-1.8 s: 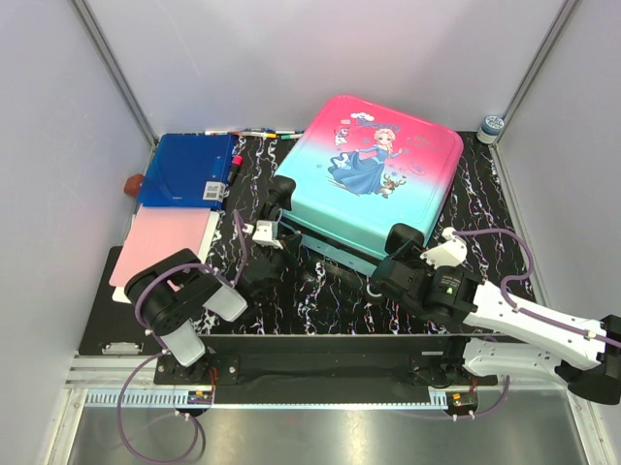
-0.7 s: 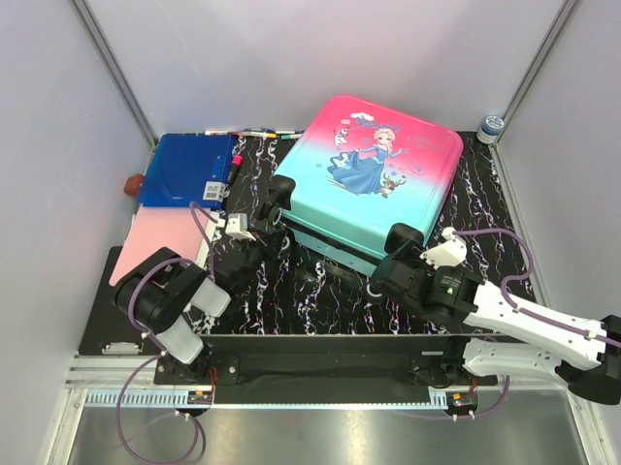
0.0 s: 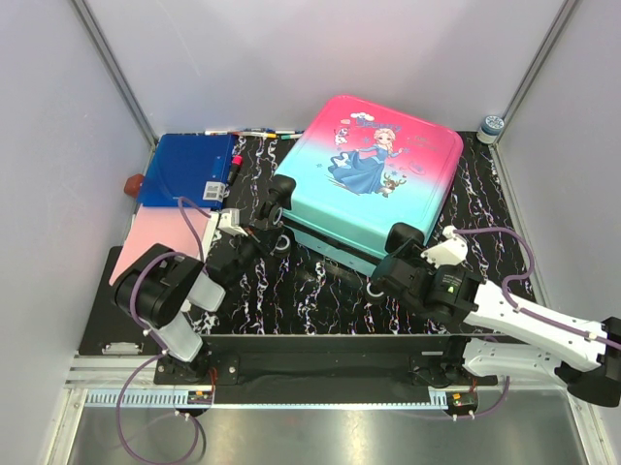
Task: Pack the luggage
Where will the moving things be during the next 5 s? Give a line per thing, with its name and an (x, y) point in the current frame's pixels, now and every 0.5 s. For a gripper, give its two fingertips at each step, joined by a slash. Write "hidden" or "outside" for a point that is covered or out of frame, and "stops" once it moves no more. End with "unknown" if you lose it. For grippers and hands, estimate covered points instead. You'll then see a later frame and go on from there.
pink and turquoise suitcase: (366, 185) (367, 185) (369, 186) (378, 192) (382, 195) (382, 195) (382, 195) (382, 195) (383, 195) (390, 197) (394, 197)
robot's left gripper: (278, 226)/(279, 226) (279, 226)/(280, 226) (276, 227)/(277, 227) (247, 226)/(247, 226) (264, 227)/(270, 227) (255, 231)/(273, 231) (244, 233)/(267, 232) (237, 242)/(262, 240) (236, 240)/(261, 239) (281, 248)/(302, 259) (304, 258)/(322, 270)
robot's right gripper: (391, 257)/(410, 272) (397, 255)/(416, 270) (399, 255)/(418, 271) (427, 261)/(450, 276) (436, 224)/(472, 245) (323, 218)/(359, 225) (276, 225)/(310, 235) (275, 221)/(308, 231) (286, 224)/(304, 229) (300, 234)/(318, 237) (301, 236)/(319, 239)

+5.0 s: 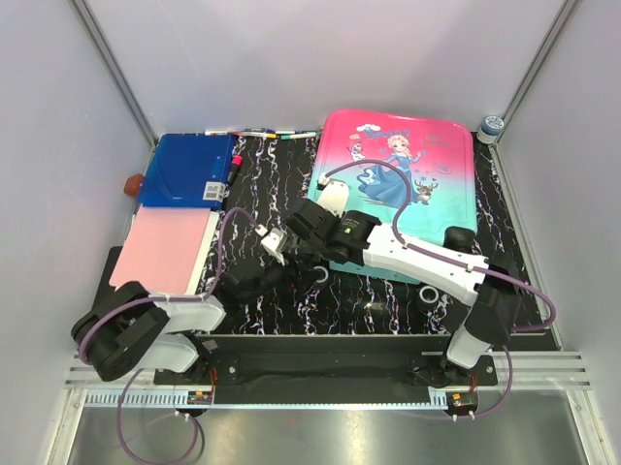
pink and turquoise suitcase: (394, 197) (397, 194) (400, 192) (401, 191) stops
robot's left gripper: (304, 258)/(323, 270) (307, 251)/(328, 259) (315, 246)/(330, 251) (325, 247)/(325, 247) (322, 248)/(322, 248) (304, 246)/(304, 246) (303, 267)/(319, 274) (309, 267)/(328, 276) (314, 245)/(335, 253) (315, 240)/(337, 249) (317, 237)/(340, 245)
robot's right gripper: (301, 236)/(319, 239) (303, 235)/(321, 238) (308, 229)/(326, 233) (310, 228)/(327, 232) (309, 228)/(327, 232) (312, 231)/(330, 235) (312, 231)/(330, 235) (313, 230)/(331, 234) (313, 231)/(330, 235) (313, 231)/(331, 234) (316, 227)/(334, 231)

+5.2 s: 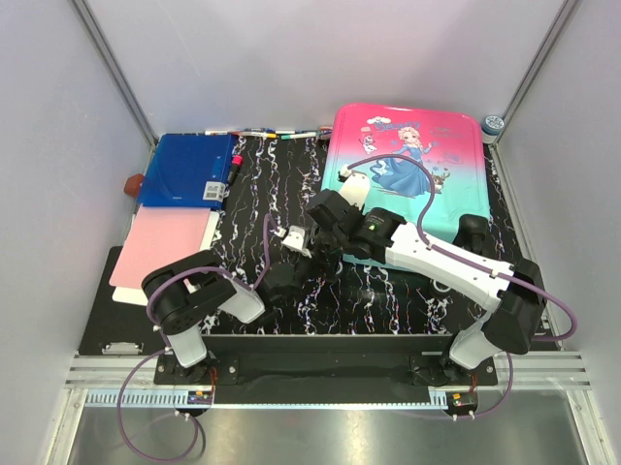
robot's left gripper: (317, 238)/(341, 245) (318, 239)/(341, 244) (323, 240)/(328, 241) (320, 242)/(325, 243) (299, 234)/(302, 234) (297, 242)/(321, 247) (290, 231)/(315, 239) (298, 248)/(321, 258) (301, 238)/(325, 247) (301, 233)/(321, 239) (309, 233)/(314, 234)
robot's right gripper: (316, 226)/(334, 230) (314, 223)/(332, 227) (311, 223)/(329, 228) (312, 223)/(329, 228) (314, 227)/(332, 231) (313, 228)/(331, 231) (308, 226)/(327, 227) (296, 223)/(314, 225) (296, 222)/(314, 225) (295, 219)/(312, 222) (295, 217)/(312, 220)

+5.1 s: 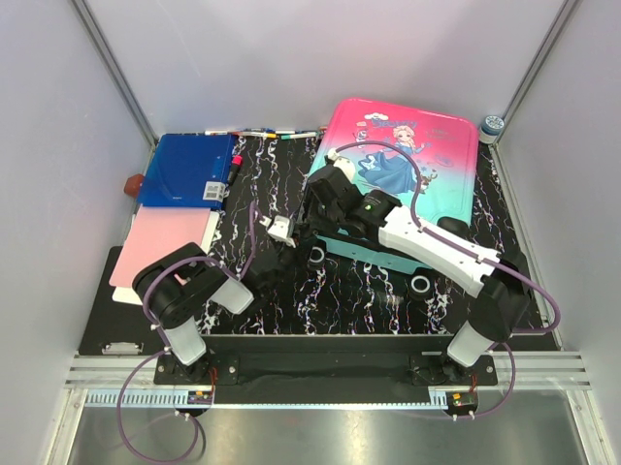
pink and turquoise suitcase: (393, 187) (393, 187) (396, 189) (402, 190) (419, 192) stops
robot's left gripper: (311, 234)/(314, 235) (315, 236)/(316, 237) (313, 239)/(313, 239) (297, 223)/(297, 223) (301, 190)/(320, 195) (301, 194)/(325, 196) (304, 215)/(323, 223) (306, 213)/(319, 224) (313, 220)/(324, 233) (333, 236)/(340, 248) (338, 228)/(346, 241)
robot's right gripper: (296, 217)/(312, 220) (297, 216)/(313, 220) (302, 220)/(318, 224) (314, 230)/(331, 233) (358, 248)/(376, 250) (384, 227)/(421, 234) (371, 203)/(409, 207) (353, 249)/(388, 251) (362, 259)/(379, 260) (368, 262)/(388, 262) (368, 262)/(388, 262)

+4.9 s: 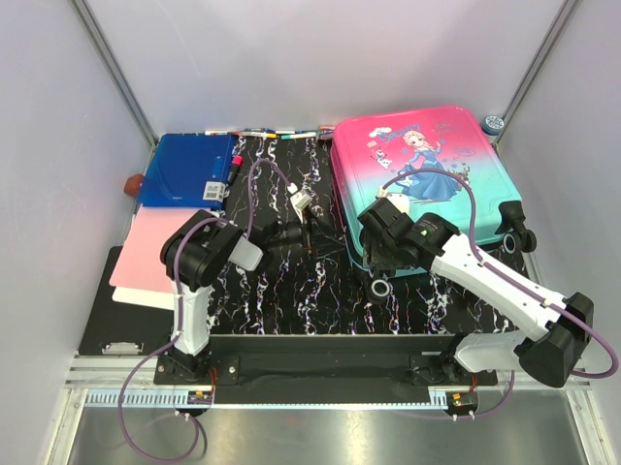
robot's left gripper: (336, 231)/(345, 244) (341, 228)/(346, 237) (347, 236)/(348, 238) (347, 241)/(347, 241) (349, 252)/(349, 252) (353, 258)/(353, 258) (360, 270)/(361, 270) (370, 274)/(370, 274) (381, 276)/(381, 277) (357, 271)/(372, 290) (304, 263)/(332, 277)
robot's right gripper: (369, 262)/(388, 262) (368, 262)/(388, 262) (368, 262)/(388, 262) (368, 262)/(388, 262) (368, 262)/(388, 262) (368, 262)/(388, 262) (367, 262)/(387, 262) (367, 262)/(386, 262) (366, 261)/(386, 262) (361, 248)/(396, 251) (391, 230)/(428, 236)

